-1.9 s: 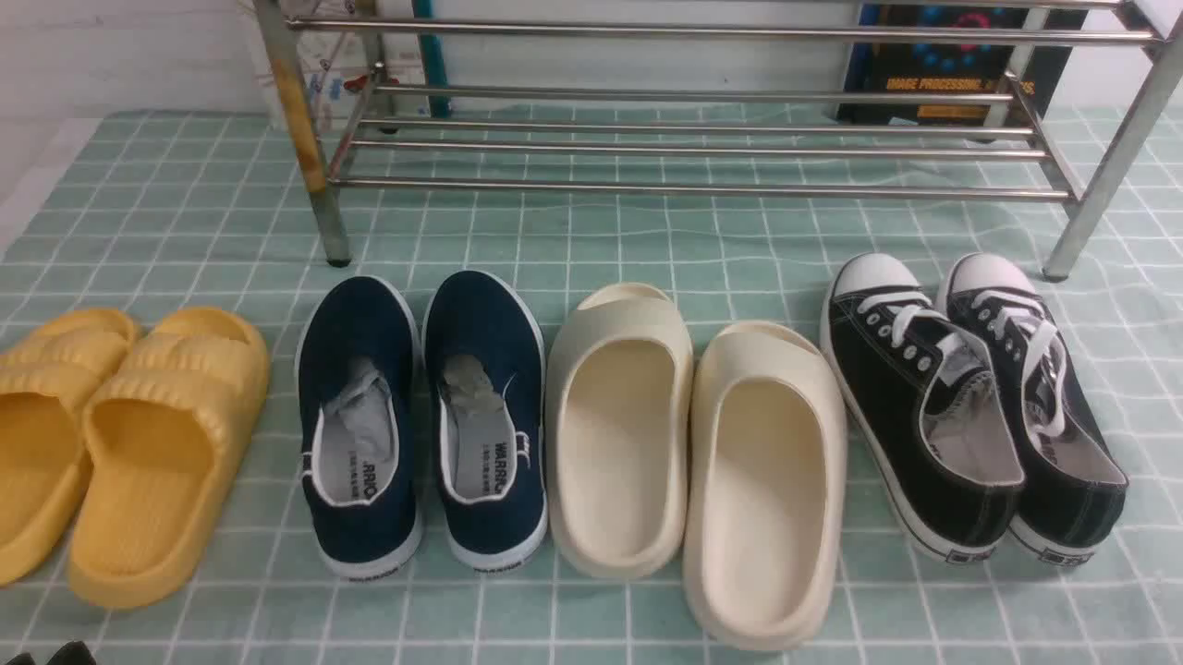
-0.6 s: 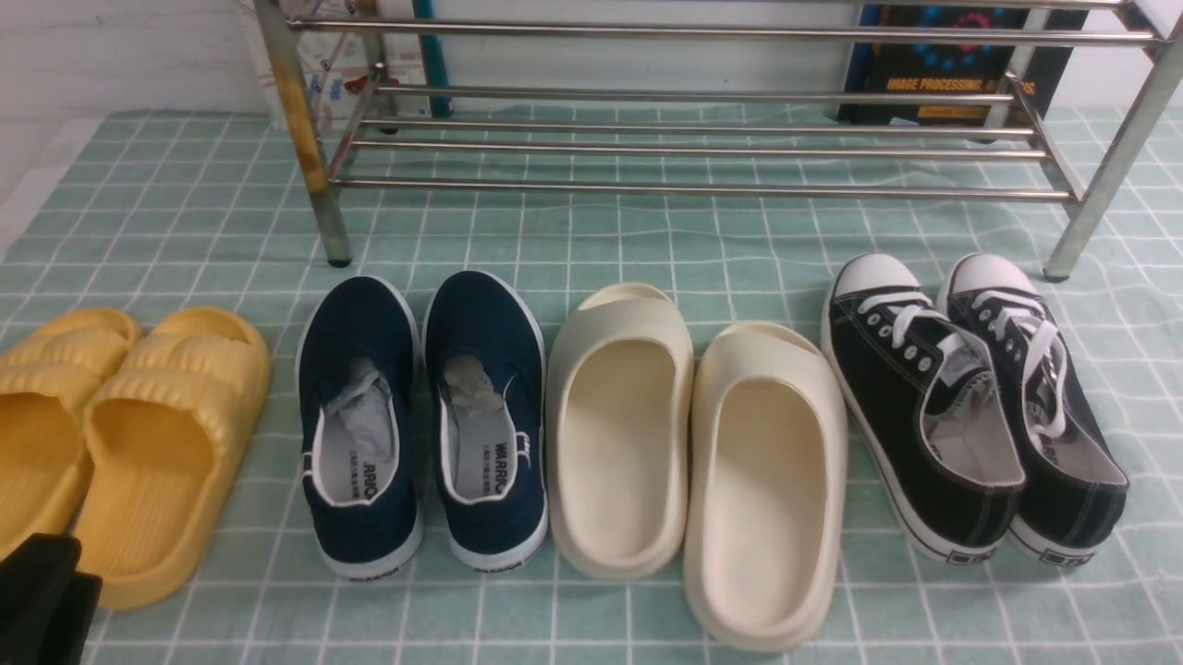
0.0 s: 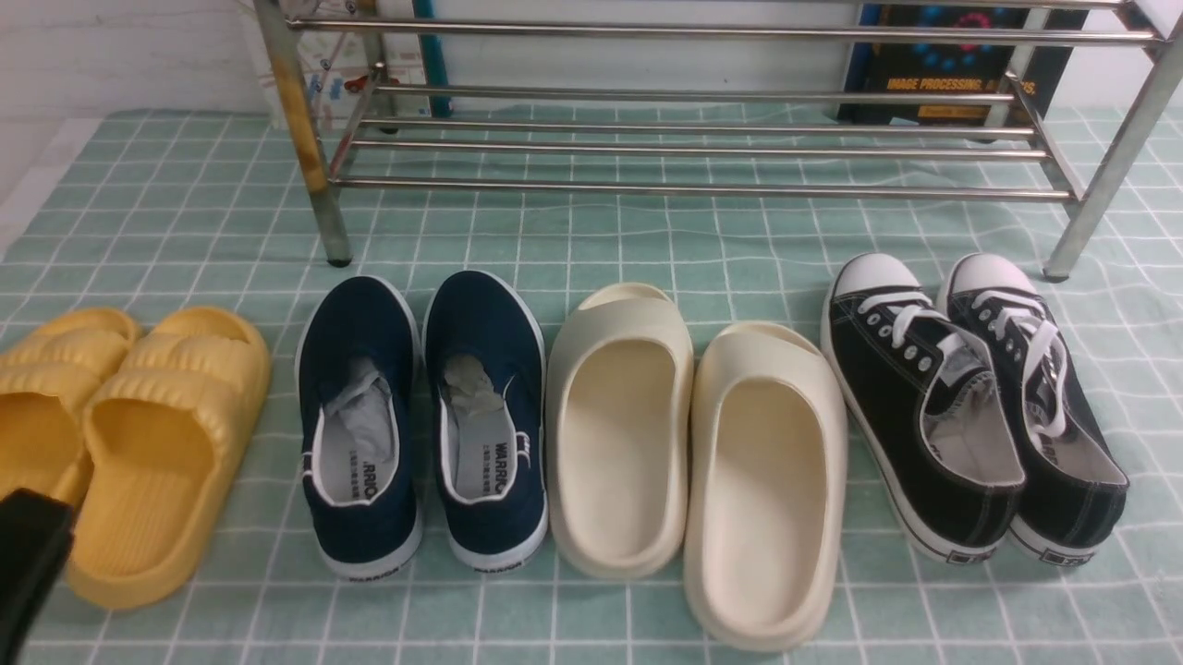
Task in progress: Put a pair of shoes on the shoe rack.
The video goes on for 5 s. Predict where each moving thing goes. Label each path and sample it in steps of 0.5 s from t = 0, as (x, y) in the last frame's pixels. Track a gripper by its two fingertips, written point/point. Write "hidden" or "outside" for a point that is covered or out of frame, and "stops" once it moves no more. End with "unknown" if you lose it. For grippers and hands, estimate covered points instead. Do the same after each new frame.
navy canvas shoe: (360, 425) (360, 425) (360, 425) (362, 425) (367, 406) (384, 309) (401, 212) (453, 157) (470, 135) stops
robot's left gripper: (36, 537)/(25, 509) outside (204, 505)/(210, 505) (286, 471)/(375, 462) (343, 496)/(381, 490) (322, 413)/(326, 413) (364, 249)/(368, 248) (426, 186)/(430, 185) (447, 163)/(450, 163) (448, 151)/(452, 150) (426, 136)/(462, 126)

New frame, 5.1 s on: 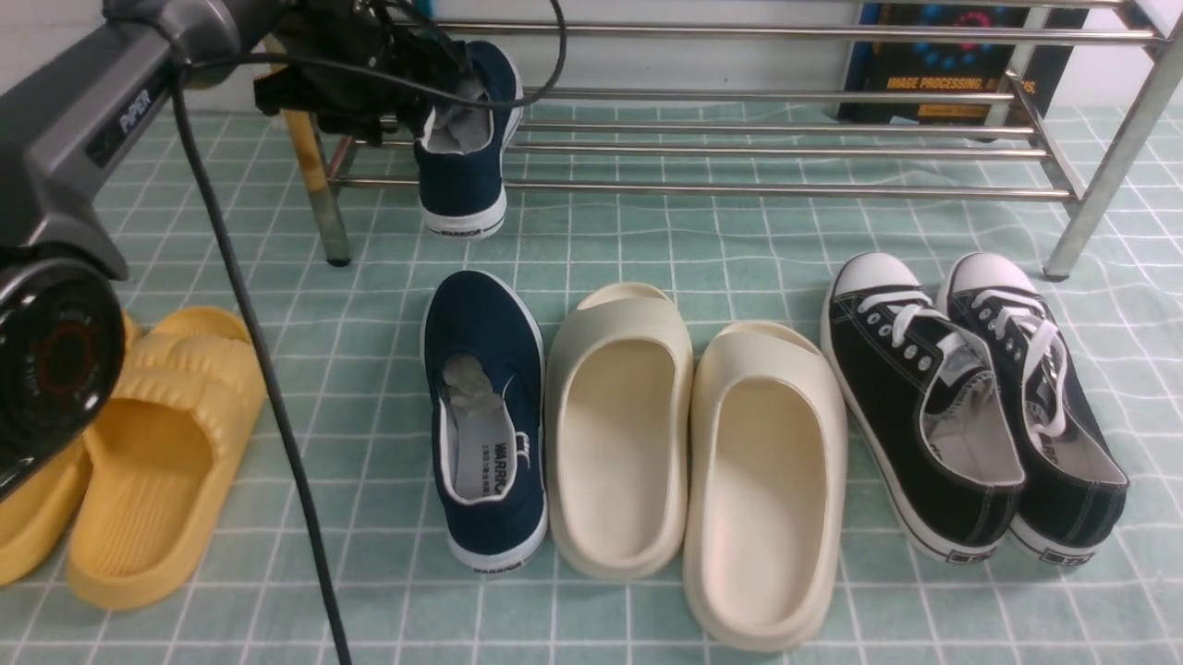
navy canvas shoe: (468, 139) (469, 138) (479, 134) (488, 126) stops
navy canvas shoe: (486, 419) (486, 419) (486, 419) (486, 419) (486, 419) (486, 419) (486, 400) (485, 380) (484, 360) (584, 244) (606, 139)
cream slipper: (619, 430) (619, 430) (619, 430) (619, 430) (619, 430) (619, 430) (619, 427) (618, 423) (617, 419) (608, 406) (612, 397)
robot's left gripper: (410, 127)/(448, 117) (448, 168)/(448, 168) (474, 216)/(475, 216) (473, 191)/(483, 189) (440, 126)/(489, 119) (347, 140)/(410, 130) (449, 478)/(508, 470) (456, 491)/(504, 482) (484, 391)/(487, 391) (559, 247)/(562, 247) (601, 151)/(603, 150)

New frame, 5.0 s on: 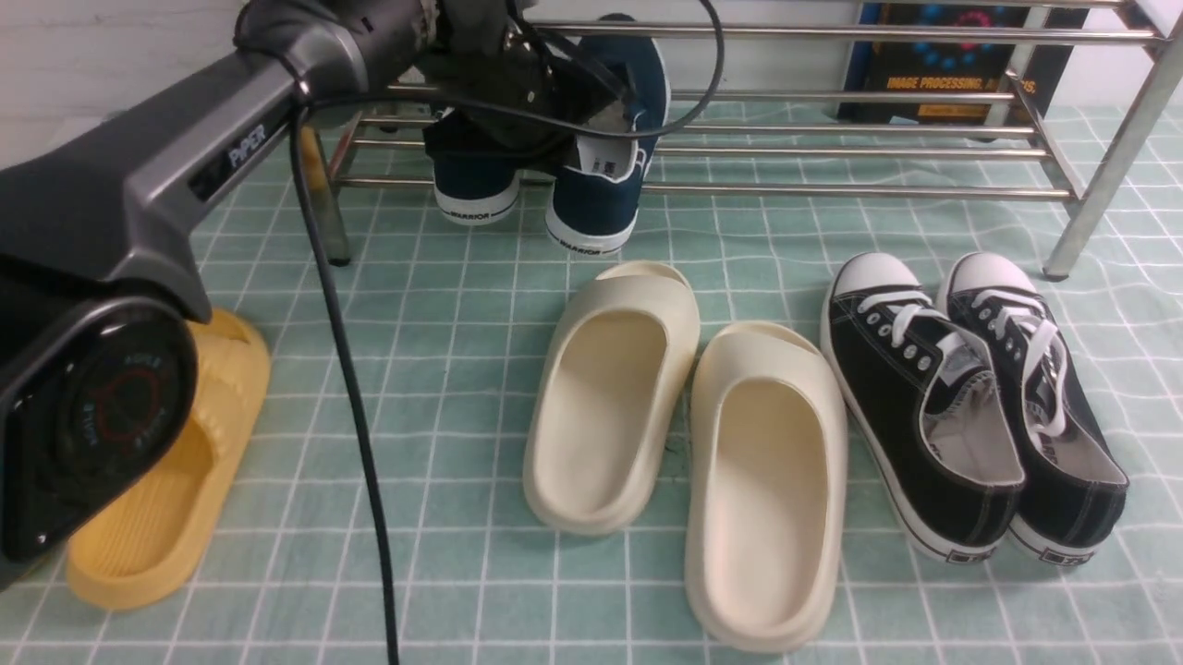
navy canvas shoe: (606, 139) (597, 137) (586, 126) (582, 126) (582, 133) (590, 127) stops
robot's left gripper: (601, 151)/(603, 150) (588, 156)/(590, 155) (573, 137)/(576, 136) (561, 113)/(591, 95) (545, 122)/(555, 119) (620, 217)/(620, 217) (616, 183)/(616, 183) (538, 110)/(578, 103) outside outside outside

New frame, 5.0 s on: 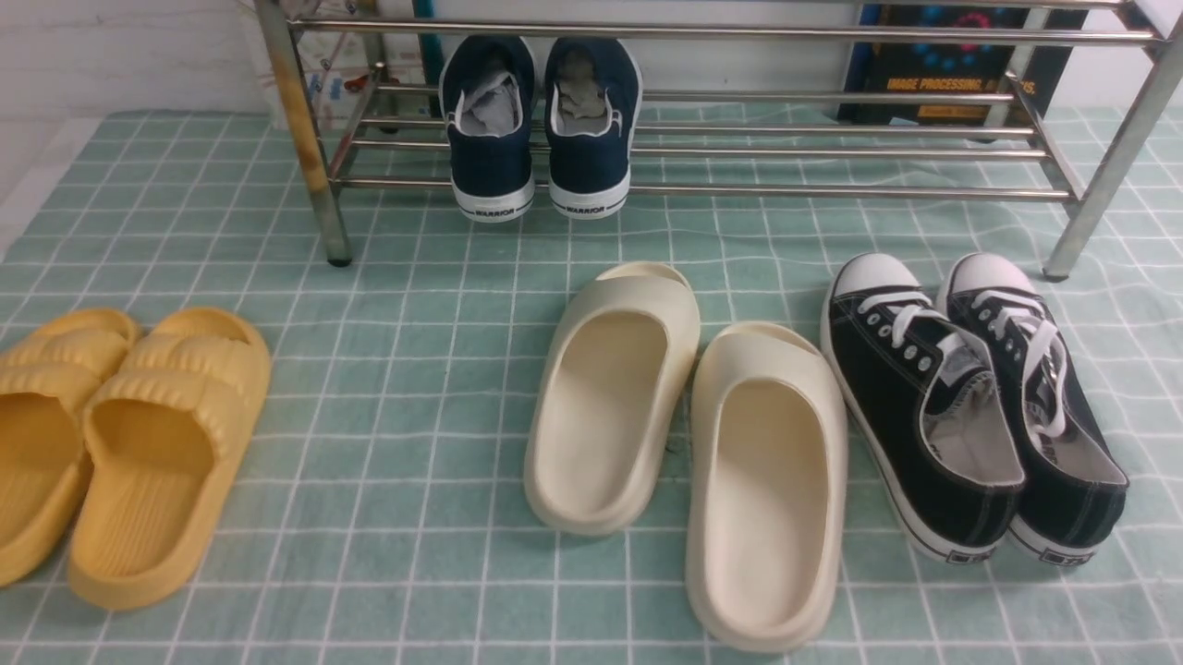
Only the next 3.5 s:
robot's left gripper: outside outside (19, 580)/(20, 580) outside stops

